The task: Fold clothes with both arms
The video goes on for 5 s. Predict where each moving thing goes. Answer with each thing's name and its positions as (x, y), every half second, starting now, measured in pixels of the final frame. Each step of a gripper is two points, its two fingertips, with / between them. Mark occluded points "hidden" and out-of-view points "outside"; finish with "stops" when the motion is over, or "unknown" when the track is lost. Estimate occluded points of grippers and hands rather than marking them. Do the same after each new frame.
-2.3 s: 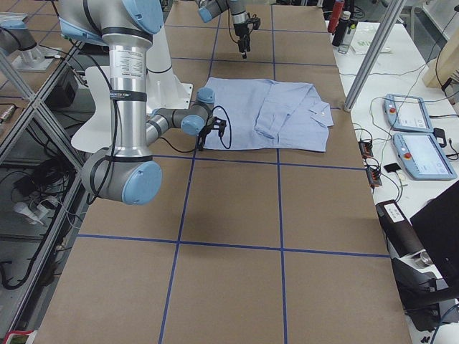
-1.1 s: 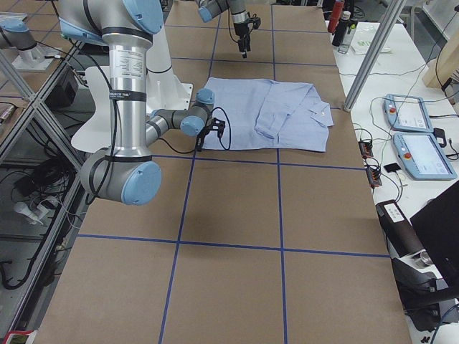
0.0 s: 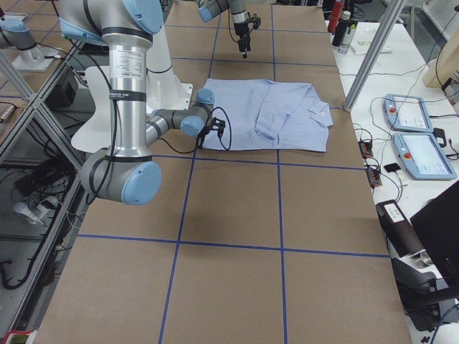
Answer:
robot's left gripper: (249, 52)/(245, 58) (249, 52)/(245, 58) (236, 58)/(235, 64) (215, 69)/(216, 76) (210, 74)/(211, 80) (209, 75)/(210, 81) (210, 76)/(210, 81) (210, 78)/(211, 83) stops
robot's right gripper: (200, 148)/(200, 148) (200, 143)/(200, 143) (202, 134)/(202, 134) (206, 127)/(206, 127) (207, 126)/(207, 126) stops

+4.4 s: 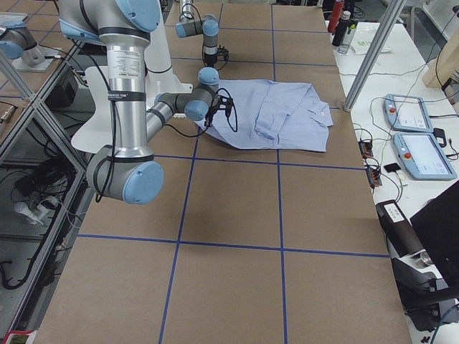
light blue shirt: (265, 114) (265, 112) (264, 110) (264, 108) (258, 104) (254, 102) (251, 101) (249, 100) (251, 100) stops
robot's left gripper: (210, 79)/(211, 82) (210, 80)/(211, 81) (214, 76)/(214, 76) (213, 62)/(213, 63) (210, 54)/(210, 54) (201, 46)/(202, 47) (197, 46)/(197, 46) (203, 50)/(203, 50) (208, 51)/(208, 51) stops
robot's right gripper: (210, 126)/(210, 126) (210, 126)/(210, 126) (211, 120)/(211, 120) (209, 112)/(209, 112) (206, 104)/(206, 105) (199, 97)/(199, 97) (197, 95)/(197, 96) (203, 100)/(203, 101) (208, 105)/(208, 105) stops

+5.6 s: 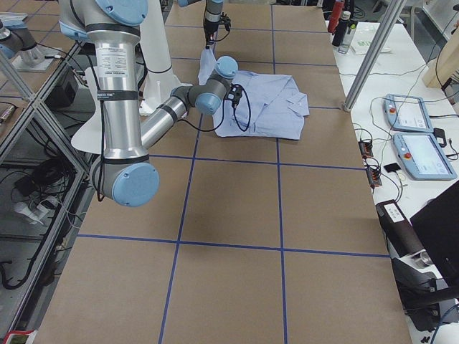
light blue shirt: (255, 100) (255, 101) (257, 101) (262, 101) (267, 102) (270, 102) stops
robot's left gripper: (207, 49)/(207, 49) (211, 48)/(211, 49) (224, 42)/(224, 42) (241, 43)/(241, 43) (255, 38)/(255, 38) (268, 42)/(268, 42) (276, 51)/(277, 51) (280, 57)/(280, 57) (284, 60)/(284, 60) (286, 60)/(286, 60) (287, 59)/(287, 59)
robot's right gripper: (209, 106)/(209, 107) (212, 106)/(212, 106) (224, 105)/(224, 105) (243, 102)/(243, 103) (260, 100)/(260, 100) (271, 104)/(271, 105) (280, 108)/(280, 108) (286, 111)/(286, 111) (291, 114)/(291, 114) (294, 116)/(294, 117) (296, 118)/(296, 118)

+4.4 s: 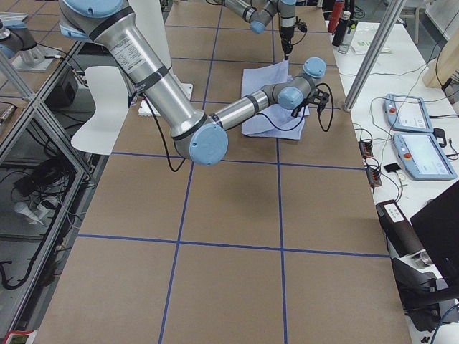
light blue shirt: (273, 102) (273, 103) (273, 104) (273, 105) (273, 105) (273, 105) (273, 105) (271, 106) (258, 112) (244, 118) (231, 124)
robot's left gripper: (286, 60)/(286, 60) (287, 59)/(287, 59) (288, 59)/(288, 59) (288, 57)/(290, 60) (287, 52)/(291, 57) stops
robot's right gripper: (294, 116)/(294, 116) (296, 118)/(296, 119) (297, 116)/(296, 116) (297, 115)/(293, 126) (278, 115)/(273, 131) (254, 122)/(249, 137) (249, 126)/(245, 139) (246, 129)/(245, 132) (241, 128)/(241, 128) (209, 127)/(209, 127) (182, 130)/(182, 131)

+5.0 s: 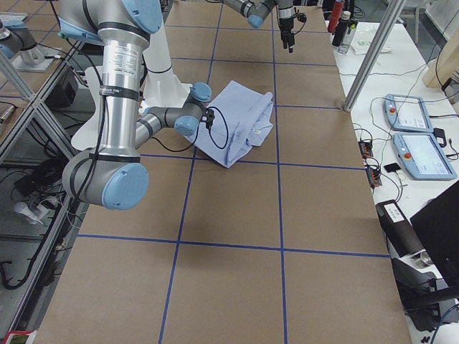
light blue shirt: (231, 124) (228, 124) (227, 125) (227, 125) (227, 125) (227, 125) (227, 125) (233, 120) (241, 113) (249, 111) (257, 111)
robot's left gripper: (285, 49)/(290, 53) (281, 51)/(285, 55) (257, 64)/(260, 68) (233, 78)/(236, 83) (227, 83)/(231, 89) (227, 84)/(231, 89) (230, 86)/(231, 88) (239, 83)/(239, 83) (263, 78)/(263, 78) (285, 82)/(285, 82) (297, 87)/(297, 87)
robot's right gripper: (182, 130)/(182, 131) (181, 125)/(180, 130) (215, 107)/(213, 124) (231, 95)/(230, 112) (234, 92)/(232, 110) (234, 92)/(233, 109) (235, 92)/(233, 109) (236, 90)/(235, 108) stops

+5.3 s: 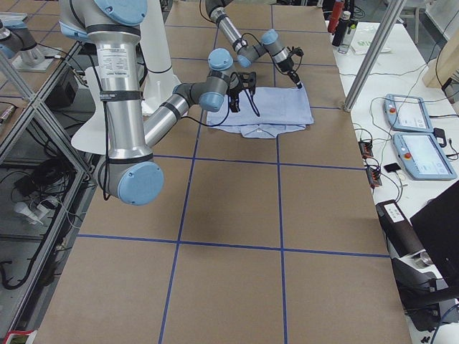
robot's left gripper: (300, 88)/(300, 88) (304, 87)/(304, 87) (306, 81)/(310, 82) (295, 69)/(300, 72) (281, 55)/(284, 59) (272, 50)/(274, 53) (271, 51)/(273, 54) (269, 54)/(271, 57) stops
robot's right gripper: (240, 92)/(238, 110) (240, 93)/(239, 111) (243, 95)/(241, 113) (249, 96)/(249, 112) (259, 96)/(262, 109) (258, 107)/(263, 117) (255, 111)/(259, 120) (253, 114)/(258, 122) (253, 116)/(257, 125) (254, 118)/(259, 126) (256, 122)/(261, 130)

